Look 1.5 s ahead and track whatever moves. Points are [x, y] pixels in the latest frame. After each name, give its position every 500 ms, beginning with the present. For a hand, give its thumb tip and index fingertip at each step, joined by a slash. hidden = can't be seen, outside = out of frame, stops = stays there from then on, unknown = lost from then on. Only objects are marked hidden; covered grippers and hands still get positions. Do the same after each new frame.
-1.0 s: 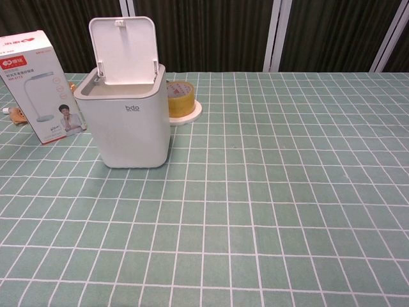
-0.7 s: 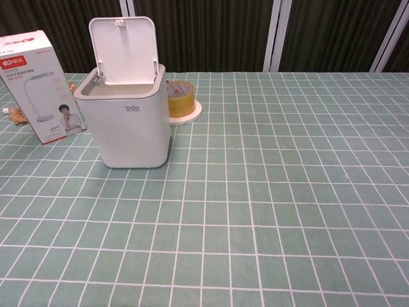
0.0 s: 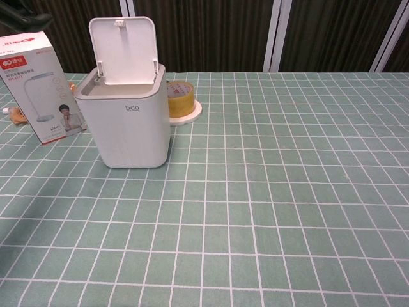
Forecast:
white trash bin lid: [125, 51] [125, 51] [123, 51] [121, 73]
robot hand: [51, 18]/[54, 0] [129, 26]/[134, 3] [129, 40]/[139, 17] [104, 88]/[125, 65]

